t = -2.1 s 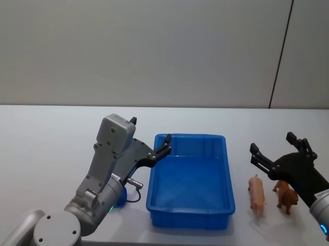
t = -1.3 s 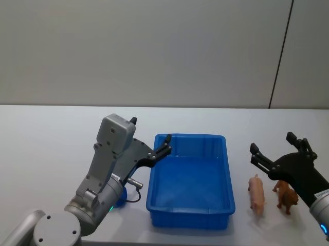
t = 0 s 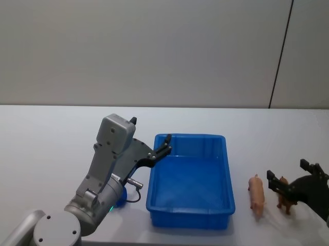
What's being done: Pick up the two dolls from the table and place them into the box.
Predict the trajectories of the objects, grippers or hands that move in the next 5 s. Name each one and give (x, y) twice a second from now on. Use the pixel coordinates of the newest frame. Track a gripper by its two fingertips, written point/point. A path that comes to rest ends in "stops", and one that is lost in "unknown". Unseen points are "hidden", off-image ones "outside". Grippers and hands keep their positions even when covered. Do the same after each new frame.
brown toy lion: (286, 195) (286, 195) (286, 195) (287, 194) (288, 185) (279, 159) (245, 138) (209, 165) (202, 190) (203, 200) (203, 200)
robot's right gripper: (268, 176)/(298, 164) (270, 188)/(300, 177) (270, 194)/(299, 183) (275, 196)/(295, 189) (281, 192)/(294, 188) (274, 167)/(288, 162) (237, 145)/(250, 138) (201, 157)/(213, 149) (185, 170)/(208, 154) (195, 164)/(224, 147) (221, 168)/(250, 153)

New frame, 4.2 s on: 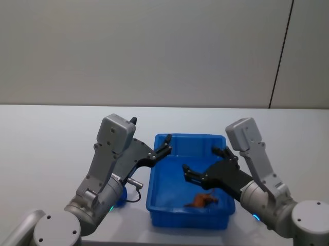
pink toy pig: hidden hidden hidden (257, 196) (257, 196) (257, 195) (259, 192) (258, 177) (243, 153) (214, 164) (199, 180)
robot's right gripper: (184, 168)/(212, 150) (205, 164)/(234, 148) (230, 171)/(259, 156) (242, 182)/(271, 168) (243, 198)/(271, 184) (244, 205)/(269, 193) (251, 201)/(264, 196) (253, 190)/(263, 186) (239, 159)/(249, 155) (210, 158)/(220, 153) (191, 168)/(212, 156)

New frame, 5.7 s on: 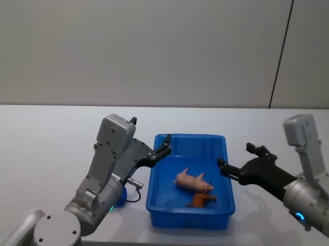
small blue toy: (117, 196) (117, 196) (117, 196) (117, 196) (117, 196) (117, 196) (117, 196) (115, 195) (110, 188) (119, 166) (142, 146)
robot's left gripper: (133, 119)/(166, 135) (130, 120)/(163, 136) (110, 138)/(143, 153) (99, 163)/(130, 176) (97, 177)/(125, 191) (98, 181)/(125, 196) (101, 184)/(126, 200) (104, 186)/(119, 196) (101, 184)/(111, 191) (103, 158)/(111, 163) (138, 136)/(144, 140)
robot's right gripper: (219, 162)/(246, 148) (233, 162)/(260, 147) (237, 162)/(264, 147) stops

